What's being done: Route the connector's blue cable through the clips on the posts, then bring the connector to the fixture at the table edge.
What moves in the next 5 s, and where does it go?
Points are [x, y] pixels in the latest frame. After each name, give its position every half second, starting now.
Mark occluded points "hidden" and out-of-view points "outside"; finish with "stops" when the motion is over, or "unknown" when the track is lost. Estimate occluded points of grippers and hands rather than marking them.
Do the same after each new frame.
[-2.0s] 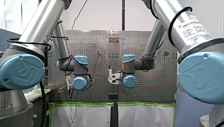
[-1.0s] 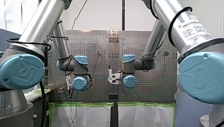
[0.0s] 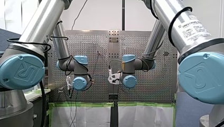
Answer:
blue cable with connector: [76, 95] [76, 95] [76, 95] [76, 95] [76, 95] [75, 98] [74, 99] [75, 97] [77, 94] [78, 90] [78, 87]
robot's left gripper: [88, 77] [88, 77] [88, 77] [88, 77] [88, 77] [85, 82] [84, 85] [84, 81] [85, 74] [88, 65] [86, 64]
robot's right gripper: [120, 75] [120, 75] [120, 75] [120, 75] [120, 75] [120, 78] [121, 87] [123, 89] [122, 88] [118, 77] [118, 63]

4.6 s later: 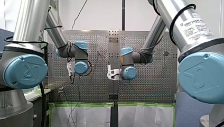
blue cable with connector: [79, 89] [78, 87] [80, 84] [82, 83] stops
robot's left gripper: [87, 64] [86, 64] [88, 62] [89, 59] [89, 57] [89, 57] [89, 54] stops
robot's right gripper: [118, 75] [119, 60] [121, 49] [123, 54] [124, 54] [124, 53] [124, 51] [124, 52] [124, 53] [125, 53] [127, 52]

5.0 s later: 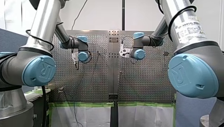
robot's left gripper: [88, 54] [89, 56] [91, 57] [90, 56] [89, 56] [89, 56] [89, 56] [88, 57] [90, 58] [90, 57] [92, 54]

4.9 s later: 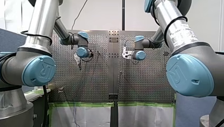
robot's left gripper: [91, 54] [92, 59] [92, 60] [91, 57] [95, 56] [96, 52] [94, 52] [97, 52] [101, 52] [100, 52] [99, 52]

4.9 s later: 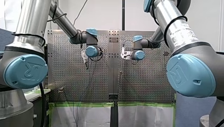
robot's left gripper: [100, 52] [100, 55] [101, 55] [102, 52] [104, 55] [102, 54] [102, 55] [103, 55] [104, 56] stops

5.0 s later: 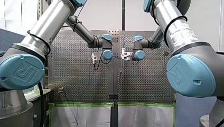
blue cable with connector: [89, 82] [86, 84] [84, 86] [83, 88] [84, 88] [86, 89] [87, 89] [88, 89] [90, 90] stops
robot's left gripper: [106, 56] [106, 61] [107, 65] [108, 67] [108, 67] [109, 71] [109, 72] [109, 72] [110, 74] [111, 74] [112, 73]
robot's right gripper: [128, 58] [131, 61] [131, 64] [132, 63] [133, 67] [135, 70] [137, 72] [138, 73] [141, 74] [142, 74] [143, 74]

